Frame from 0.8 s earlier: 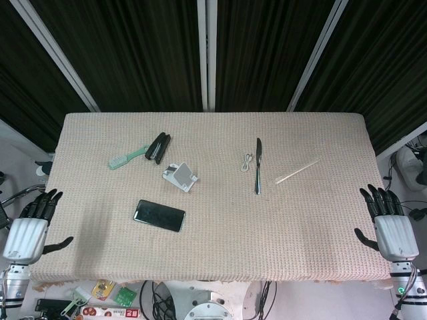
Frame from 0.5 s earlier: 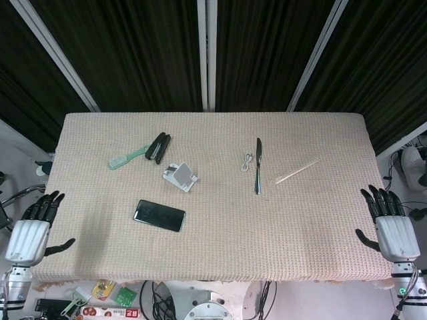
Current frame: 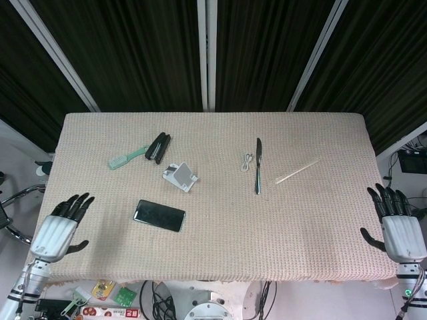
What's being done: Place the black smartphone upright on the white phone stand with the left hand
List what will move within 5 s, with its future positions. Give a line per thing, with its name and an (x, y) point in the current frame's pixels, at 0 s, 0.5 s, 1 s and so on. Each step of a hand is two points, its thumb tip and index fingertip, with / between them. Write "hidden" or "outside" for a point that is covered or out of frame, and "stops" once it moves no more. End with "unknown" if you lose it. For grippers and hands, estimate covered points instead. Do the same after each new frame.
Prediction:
black smartphone: (159, 215) (159, 215) (159, 215) (159, 215) (159, 215) (159, 215) (159, 216) (160, 215) (160, 215) (143, 193) (148, 176)
left robot hand: (88, 242)/(94, 197) (119, 235)/(135, 196) (140, 231)/(162, 195) (145, 231)/(167, 198) (152, 232)/(171, 199) (154, 230)/(171, 200) (153, 228)/(168, 203) (154, 225)/(167, 202) (155, 226)/(167, 202) (137, 205)/(151, 179) (143, 184)/(152, 157)
right robot hand: (362, 229)/(368, 188) (372, 231)/(381, 190) (379, 231)/(390, 190) (381, 231)/(394, 190) (382, 232)/(395, 191) (382, 232)/(393, 191) (382, 232)/(394, 191) (382, 232)/(393, 192) (382, 233)/(393, 192) (384, 232)/(397, 192) (386, 232)/(400, 191)

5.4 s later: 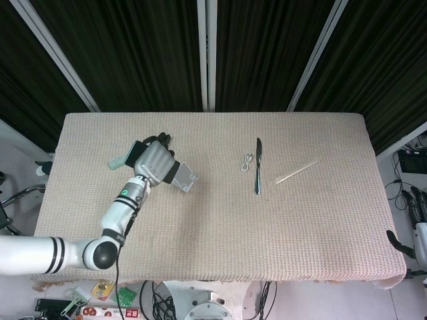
black smartphone: (152, 162) (161, 162) (169, 165) (174, 165) (178, 168) stops
left robot hand: (148, 167)/(153, 139) (159, 176)/(165, 142) (164, 180)/(169, 145) (167, 181)/(172, 147) (171, 182)/(177, 150) (172, 184)/(179, 152) (171, 185)/(179, 154) (173, 185)/(180, 154) (180, 188)/(190, 155) (186, 191)/(194, 166) (151, 205)/(172, 165)
right robot hand: (388, 231)/(402, 191) (389, 232)/(404, 192) (392, 233)/(407, 193) (394, 233)/(411, 193) (396, 233)/(414, 193) (397, 233)/(415, 194) (398, 234)/(416, 195) (401, 235)/(419, 195) (402, 234)/(421, 195) (399, 233)/(416, 193) (386, 233)/(398, 193)

